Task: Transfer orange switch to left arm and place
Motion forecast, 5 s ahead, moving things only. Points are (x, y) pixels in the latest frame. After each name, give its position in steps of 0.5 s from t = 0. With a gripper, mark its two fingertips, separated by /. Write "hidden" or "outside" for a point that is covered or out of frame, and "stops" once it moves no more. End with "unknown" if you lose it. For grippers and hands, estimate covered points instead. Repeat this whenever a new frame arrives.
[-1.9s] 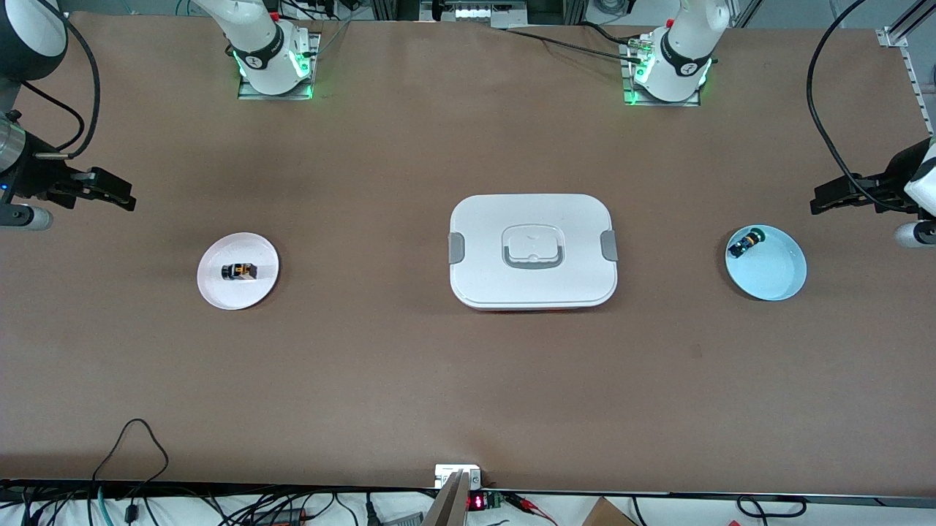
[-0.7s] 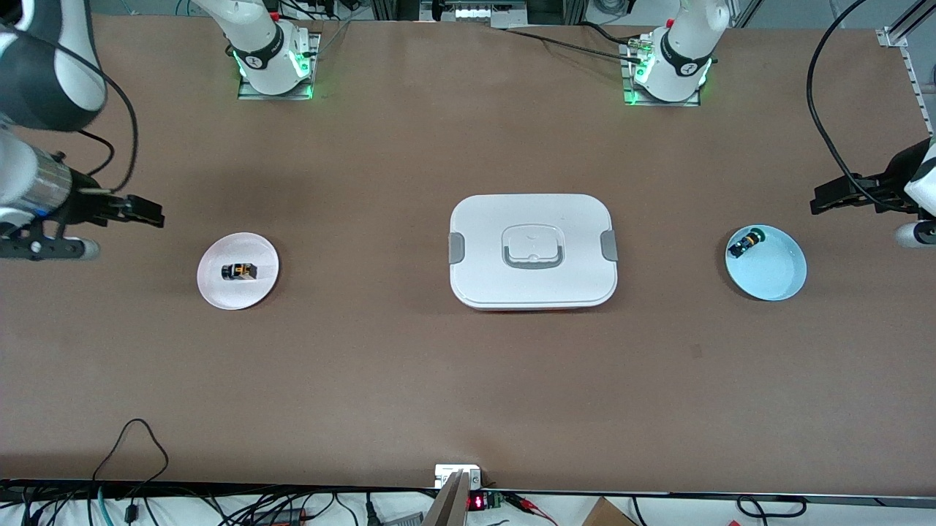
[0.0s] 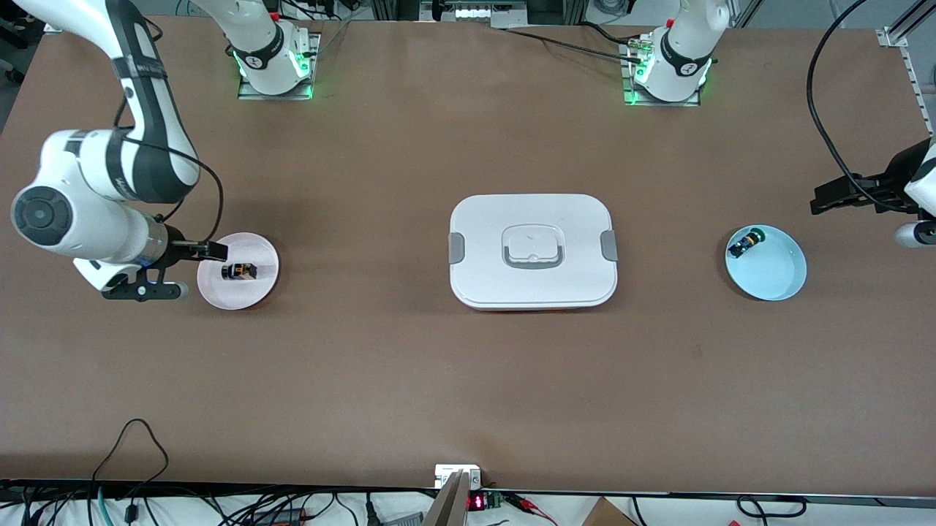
orange and black switch: (240, 272) (240, 272) (240, 272) (240, 272) (240, 272) (240, 272) (238, 268) (235, 259) (231, 251) (254, 230) (309, 215)
robot's left gripper: (814, 209)/(874, 208) (814, 209)/(874, 208) (814, 209)/(874, 208) (814, 209)/(874, 208) (814, 209)/(874, 208) (814, 209)/(874, 208) (814, 209)/(874, 208) (814, 209)/(874, 208) (814, 209)/(874, 208) (813, 206)/(870, 205) (809, 196)/(852, 196)
robot's right gripper: (178, 257)/(222, 258) (197, 262)/(236, 263) (205, 270)/(244, 271) (210, 273)/(249, 274) (220, 274)/(257, 273) (222, 273)/(259, 271) (228, 272)/(256, 270) (233, 270)/(262, 265) (216, 260)/(247, 250) (240, 242)/(272, 219) (307, 237)/(325, 195)

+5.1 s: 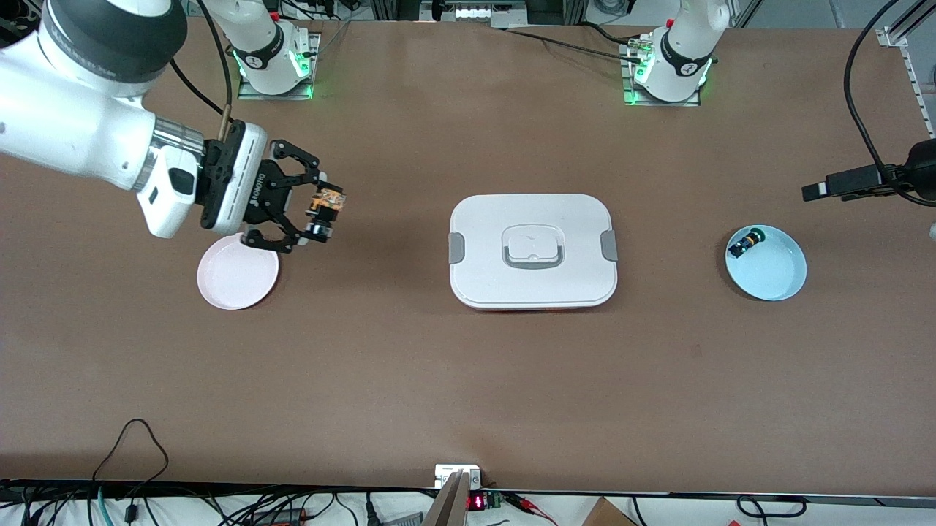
orange and black switch: (325, 212) (377, 216) (425, 213) (472, 210) (494, 210) (494, 212) (494, 213) (493, 213) (495, 215) (523, 223) (622, 240)
robot's left gripper: (803, 194)/(839, 195) (754, 187)/(762, 194) (702, 209)/(687, 212) (613, 215)/(605, 223) (552, 213)/(550, 221) (505, 209)/(507, 216) (495, 214)/(496, 217) (482, 217)/(483, 218) (482, 217)/(483, 218) (503, 228)/(504, 229) (608, 244)/(614, 245)
robot's right gripper: (324, 238)/(338, 195) (388, 242)/(389, 197) (453, 241)/(453, 196) (498, 232)/(498, 187) (505, 234)/(505, 189) (505, 235)/(505, 190) (505, 235)/(505, 190) (505, 236)/(505, 190) (504, 236)/(505, 189) (489, 252)/(491, 191) (351, 279)/(352, 221)

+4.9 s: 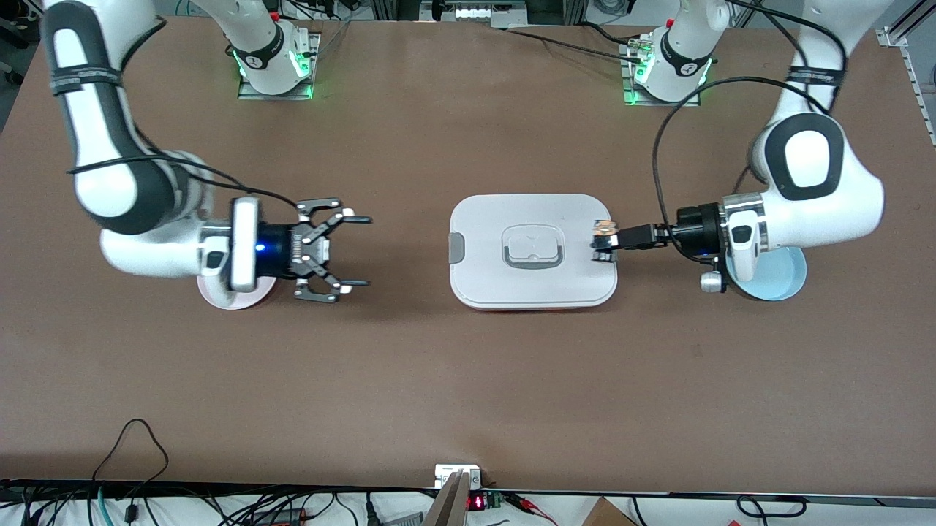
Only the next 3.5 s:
orange and black switch: (603, 240) (702, 241) (781, 255) (788, 263) stops
robot's left gripper: (590, 244)/(594, 245) (693, 244)/(706, 246) (774, 257)/(789, 259) (781, 267)/(797, 267) (781, 265)/(796, 265) (781, 265)/(799, 266) (798, 278)/(844, 280) (810, 260)/(865, 263)
robot's right gripper: (375, 279)/(376, 221) (314, 268)/(313, 211) (304, 251)/(308, 203) (275, 245)/(296, 223) (209, 238)/(250, 227) (98, 238)/(156, 231) (61, 230)/(118, 234) (68, 219)/(124, 222)

